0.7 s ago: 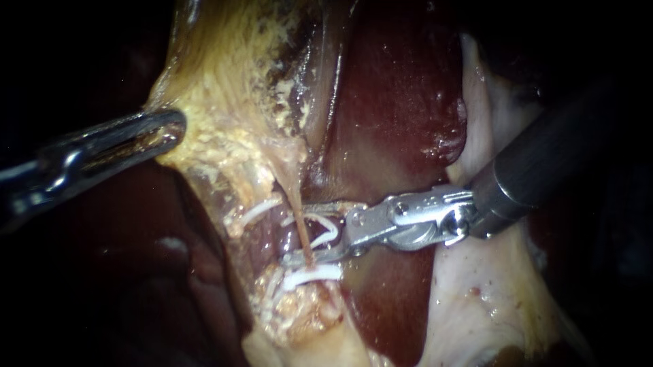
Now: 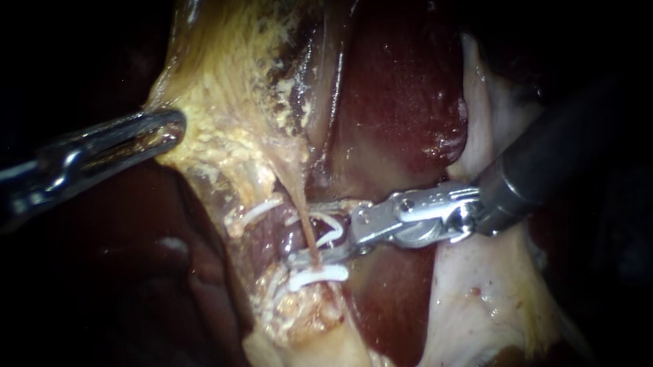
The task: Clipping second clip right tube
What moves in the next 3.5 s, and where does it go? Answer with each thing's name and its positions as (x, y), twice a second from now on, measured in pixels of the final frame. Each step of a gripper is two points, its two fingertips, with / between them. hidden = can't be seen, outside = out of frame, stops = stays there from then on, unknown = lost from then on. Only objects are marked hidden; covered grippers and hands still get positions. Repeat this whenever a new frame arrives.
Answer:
white surgical clip: (317, 232) (392, 216) (393, 221) (354, 232) (332, 238) (321, 242) (313, 244) (307, 246)
right gripper: (288, 213)/(291, 261) (358, 195)/(363, 249) (358, 198)/(362, 256) (321, 210)/(323, 266) (304, 216)/(300, 270) (294, 225)/(290, 268) (284, 236)/(283, 262) (276, 245)/(278, 257)

